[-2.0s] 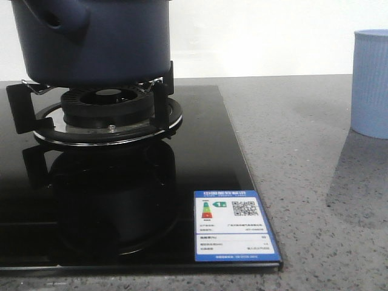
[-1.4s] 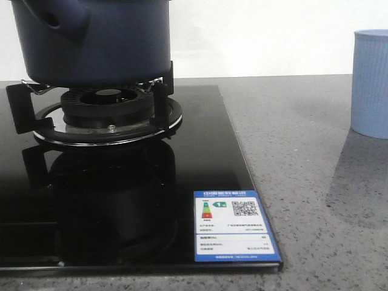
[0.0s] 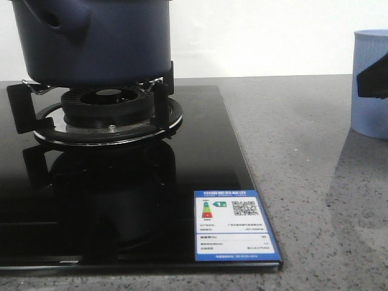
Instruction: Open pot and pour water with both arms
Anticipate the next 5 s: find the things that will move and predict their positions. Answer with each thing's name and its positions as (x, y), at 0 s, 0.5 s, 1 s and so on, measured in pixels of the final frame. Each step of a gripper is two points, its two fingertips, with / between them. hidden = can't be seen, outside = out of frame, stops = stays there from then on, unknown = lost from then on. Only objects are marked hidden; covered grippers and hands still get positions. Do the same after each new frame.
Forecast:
light blue ribbed cup: (373, 85) (373, 85) (373, 85) (373, 85) (373, 85) (374, 84) (375, 84) (361, 61) hidden hidden (219, 2)
right gripper: (359, 86)/(383, 68) (366, 120)/(386, 96) outside outside (356, 104)/(376, 84) (355, 104)/(374, 85) (353, 103)/(373, 86) (333, 82)/(354, 68) outside outside outside

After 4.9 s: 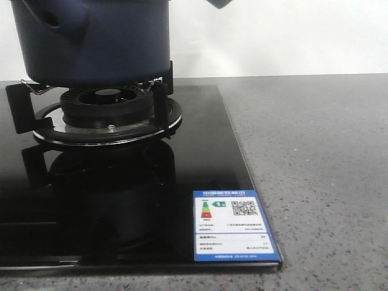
light blue ribbed cup: (219, 2) hidden hidden hidden hidden hidden hidden hidden hidden (377, 24) (375, 51)
right gripper: outside outside outside outside outside outside outside outside outside (367, 25)/(382, 16) (363, 62)/(379, 51)

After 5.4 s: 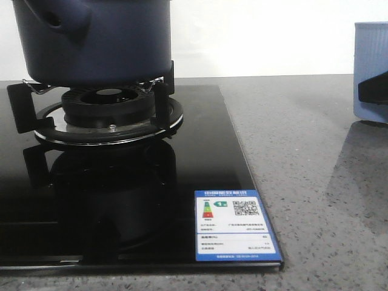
right gripper: (360, 92)/(376, 79) (362, 95)/(377, 81) (363, 98)/(379, 84) (359, 102)/(377, 83) (382, 98)/(385, 81) outside outside outside outside outside outside

